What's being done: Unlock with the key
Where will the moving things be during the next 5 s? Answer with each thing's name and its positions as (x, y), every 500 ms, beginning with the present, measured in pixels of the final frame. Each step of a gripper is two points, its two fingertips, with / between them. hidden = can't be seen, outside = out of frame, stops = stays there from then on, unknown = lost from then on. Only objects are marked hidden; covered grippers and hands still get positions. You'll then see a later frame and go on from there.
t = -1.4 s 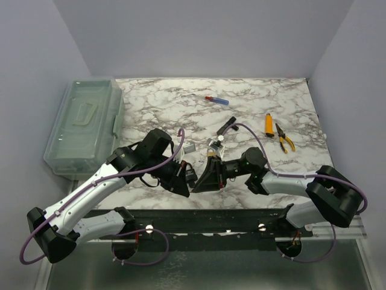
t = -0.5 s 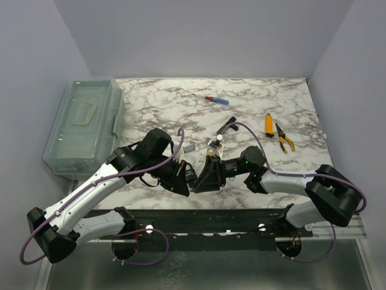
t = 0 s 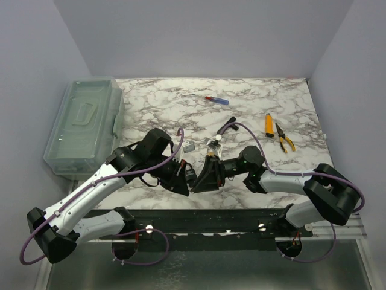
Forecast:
small key: (191, 192) hidden hidden hidden hidden hidden hidden (184, 160) stops
robot's left gripper: (189, 194)/(189, 194) (190, 192)/(190, 192) (184, 171)/(184, 171) (180, 161)/(180, 161) stops
robot's right gripper: (194, 190)/(192, 188) (192, 190)/(190, 187) (199, 171)/(203, 171) (197, 162)/(204, 174) (187, 158)/(190, 168) (183, 157)/(185, 166) (181, 161)/(182, 169) (187, 157)/(187, 162) (187, 160)/(187, 161) (184, 159)/(184, 161) (184, 160)/(184, 160)

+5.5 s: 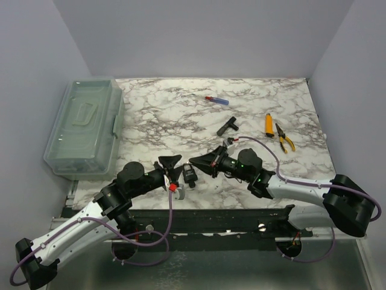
brass padlock: hidden (210, 155) (210, 155) (210, 155) (210, 155) (210, 155) (209, 157) (197, 155) (185, 143) stops
small key: (188, 161) (214, 148) (246, 142) (259, 153) (261, 155) (263, 158) (263, 157) (243, 150) (220, 143) (203, 145) (194, 144)
robot's left gripper: (182, 158)/(184, 167) (188, 157)/(193, 171) (204, 145)/(218, 148) (205, 156)/(217, 153) (205, 155)/(217, 153) (207, 155)/(212, 154) (206, 157)/(212, 156) (195, 155)/(200, 151) (184, 143)/(186, 137) (187, 144)/(186, 138) (187, 141)/(186, 135)
robot's right gripper: (190, 161)/(190, 161) (219, 144)/(219, 144) (252, 142)/(252, 142) (264, 153)/(264, 153) (266, 156)/(266, 156) (268, 157)/(268, 157) (267, 156)/(267, 156) (246, 150)/(246, 150) (223, 142)/(223, 142) (203, 143)/(203, 143) (198, 142)/(198, 142)

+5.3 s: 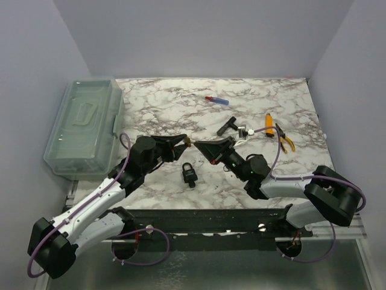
brass padlock: (185, 141) (184, 141) (183, 141) (182, 142) (181, 142) (180, 141) (179, 141) (178, 140) (177, 140) (177, 142) (178, 144)
small key: (193, 143) (191, 143) (190, 143) (189, 143) (189, 144) (187, 144) (185, 143) (183, 142) (181, 142) (182, 145) (183, 147)
robot's left gripper: (186, 142)/(185, 136) (186, 143)/(185, 137) (185, 142)/(184, 136) (183, 143)/(182, 137) (182, 143)/(181, 137) (182, 143)/(180, 137) (181, 142)/(180, 136) (179, 141)/(177, 135) (178, 141)/(177, 135) (178, 141)/(177, 135) (178, 144)/(178, 138)
robot's right gripper: (195, 142)/(195, 142) (194, 143)/(194, 143) (192, 142)/(192, 142) (192, 142)/(192, 142) (191, 144)/(191, 144) (189, 144)/(189, 144) (188, 142)/(188, 142) (182, 141)/(182, 141) (182, 140)/(182, 140) (178, 142)/(188, 141) (189, 148)/(197, 145)

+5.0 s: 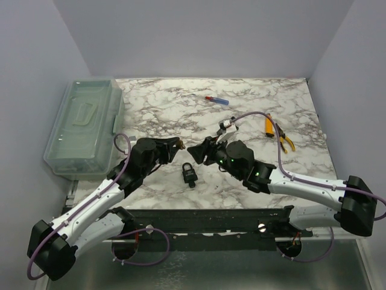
robot's left gripper: (178, 144)/(178, 139) (178, 147)/(178, 142) (178, 148)/(179, 143) (178, 147)/(179, 141) (174, 142)/(177, 137) (173, 143)/(176, 139) stops
robot's right gripper: (189, 148)/(196, 146) (184, 152)/(188, 151) (184, 152)/(185, 152) (181, 153)/(186, 151) (186, 155)/(198, 150) (181, 156)/(191, 152) (178, 152)/(185, 150) (176, 151)/(183, 149) (177, 148)/(180, 147) stops

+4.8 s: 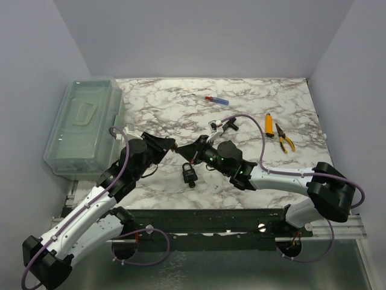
brass padlock: (173, 145) (171, 141) (171, 137) (171, 134) (171, 135) (175, 137) (177, 138) (178, 137) (180, 138) (186, 140) (186, 147)
small key: (177, 149) (177, 145) (176, 141) (176, 139) (178, 140) (180, 144) (183, 145) hidden hidden hidden hidden
robot's left gripper: (171, 144)/(173, 140) (171, 140)/(173, 136) (171, 136)/(173, 133) (170, 133)/(172, 130) (170, 135)/(172, 132) (174, 136)/(176, 133) (177, 138)/(179, 134) (178, 138)/(180, 134) (178, 138)/(180, 134) (171, 142)/(176, 131) (175, 147)/(179, 143)
robot's right gripper: (178, 148)/(178, 148) (178, 143)/(178, 143) (178, 140)/(178, 140) (177, 138)/(177, 138) (178, 139)/(178, 139) (188, 147)/(194, 142) (183, 147)/(191, 140) (175, 143)/(184, 136) (178, 138)/(179, 137) (185, 141)/(186, 140) (186, 152)/(186, 151)

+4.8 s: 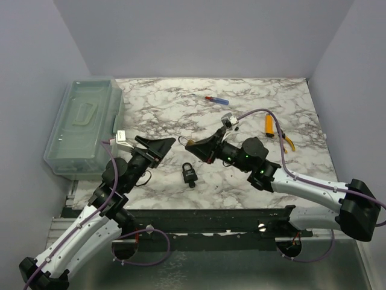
brass padlock: (187, 143) (186, 151) (185, 155) (187, 154) (186, 168) (184, 172) (183, 173) (182, 172) (182, 172) (183, 165) (185, 154)
robot's left gripper: (170, 145)/(174, 138) (179, 146)/(181, 145) (183, 148)/(184, 147) (178, 154)/(184, 150) (171, 144)/(175, 143) (182, 155)/(184, 155) (184, 163)/(185, 164) (183, 164)/(184, 165) (182, 164)/(183, 164) (181, 166)/(182, 166) (173, 166)/(180, 168)
robot's right gripper: (187, 146)/(188, 145) (185, 156)/(185, 155) (184, 157)/(184, 156) (185, 157)/(186, 156) (187, 171)/(187, 169) (185, 176)/(185, 174) (183, 174)/(183, 172) (182, 172)/(182, 171) (182, 172)/(182, 170) (182, 169)/(182, 168) (181, 159)/(182, 158)

